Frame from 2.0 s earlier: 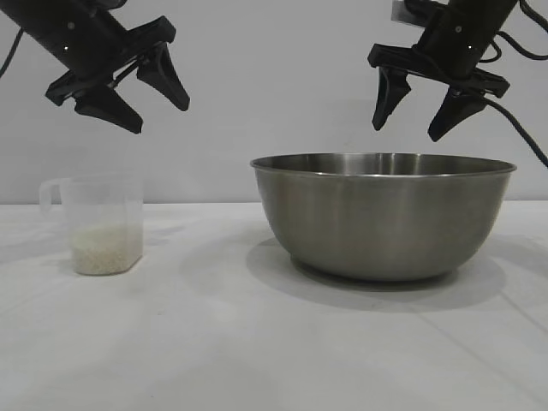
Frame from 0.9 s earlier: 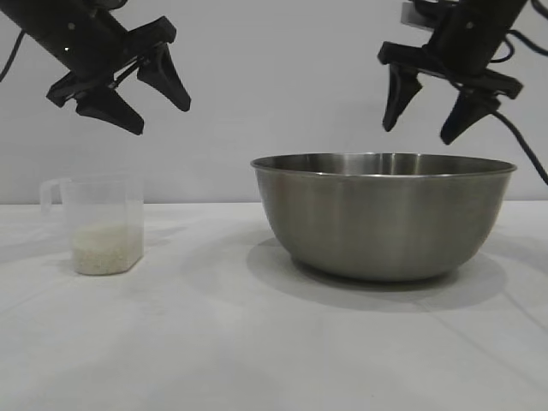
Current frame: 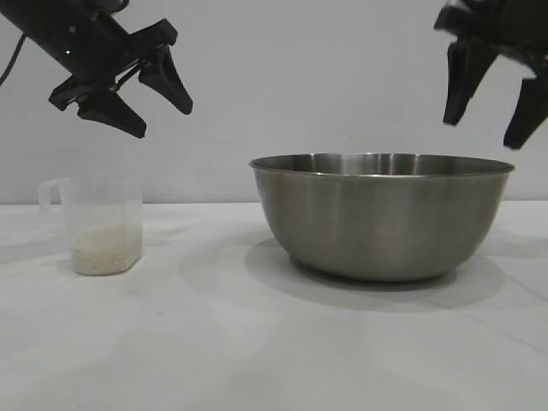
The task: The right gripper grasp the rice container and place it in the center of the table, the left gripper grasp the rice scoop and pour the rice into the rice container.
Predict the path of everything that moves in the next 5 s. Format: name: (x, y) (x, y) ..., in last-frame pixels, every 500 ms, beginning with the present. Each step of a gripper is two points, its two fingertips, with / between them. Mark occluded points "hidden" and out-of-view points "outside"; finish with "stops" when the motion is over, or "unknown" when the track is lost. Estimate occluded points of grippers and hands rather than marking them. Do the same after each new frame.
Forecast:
stainless steel bowl: (383, 215) (382, 215) (365, 208) (307, 202) (298, 218) stops
right gripper: (450, 122)/(511, 146) (445, 188)/(502, 214) (458, 204)/(473, 210) (405, 198)/(418, 204) (393, 202)/(414, 209) (357, 196)/(427, 218) (415, 123)/(489, 140) (494, 52)/(543, 65) outside outside outside

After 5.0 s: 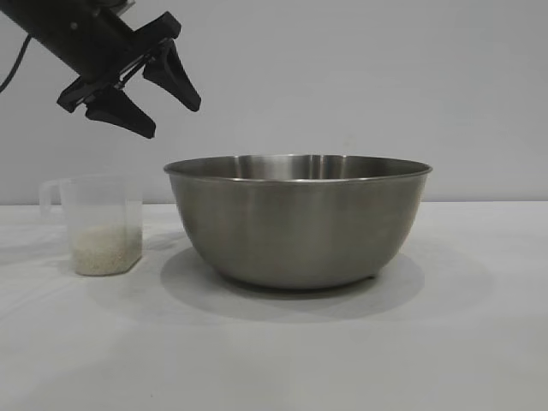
left gripper: (152, 135)/(197, 109) (152, 135)/(197, 109) (152, 135)/(198, 109) (149, 129)/(194, 100) (88, 81)/(133, 46) (41, 70)/(94, 9) outside outside outside outside outside

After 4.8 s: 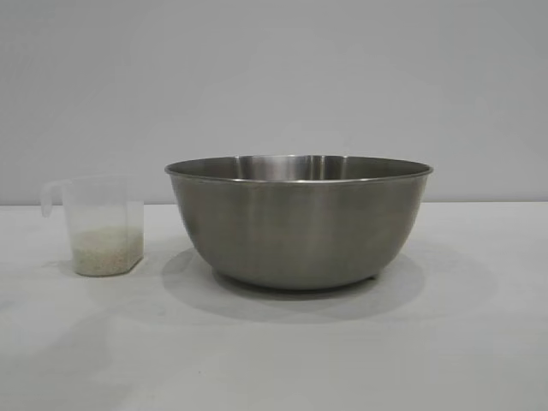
clear plastic measuring cup: (100, 224) (100, 224) (100, 224) (100, 224) (100, 224) (100, 224) (98, 225) (112, 163) (168, 95) (226, 63) (252, 65)
left gripper: outside outside outside (21, 195)/(2, 190) (46, 204)/(33, 182) (64, 196)/(64, 200) (81, 193)/(71, 203) (102, 137)/(84, 135) (162, 62)/(146, 60) (231, 16)/(221, 21) (275, 11)/(268, 21)

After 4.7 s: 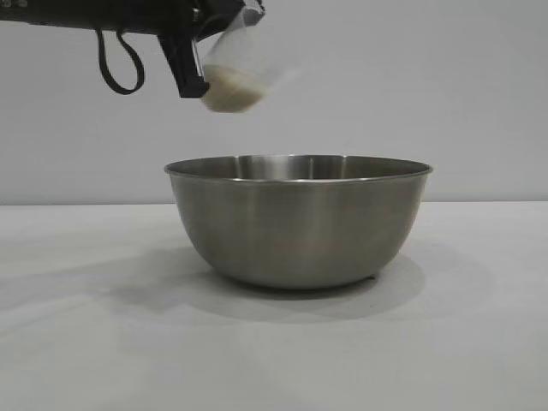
clear plastic measuring cup: (247, 63) (255, 67) (263, 71) (263, 69) (264, 67) (269, 68) (264, 66) (230, 61) (175, 98) (104, 159) (93, 202)
left gripper: (262, 9)/(254, 17) (285, 13)/(279, 24) (307, 18)/(304, 31) (311, 17)/(307, 30) (314, 15)/(309, 28) (323, 20)/(317, 32) (313, 14)/(307, 26) (248, 21)/(238, 15) (182, 88)/(167, 65) (121, 134)/(104, 130) (106, 182)/(87, 176)

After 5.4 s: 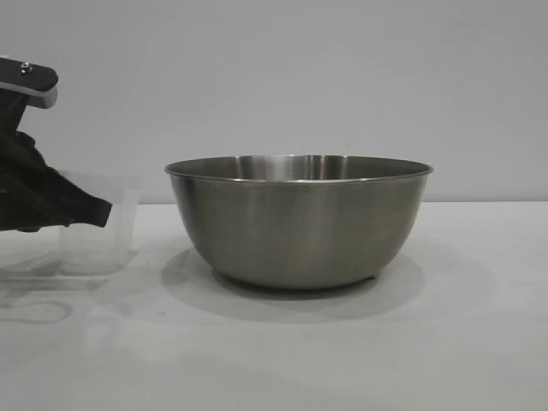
left gripper: (108, 214)/(81, 201) (85, 231)/(62, 199) (21, 196)/(20, 173) (22, 143)/(3, 93) (33, 142)/(6, 29) outside outside outside outside outside outside

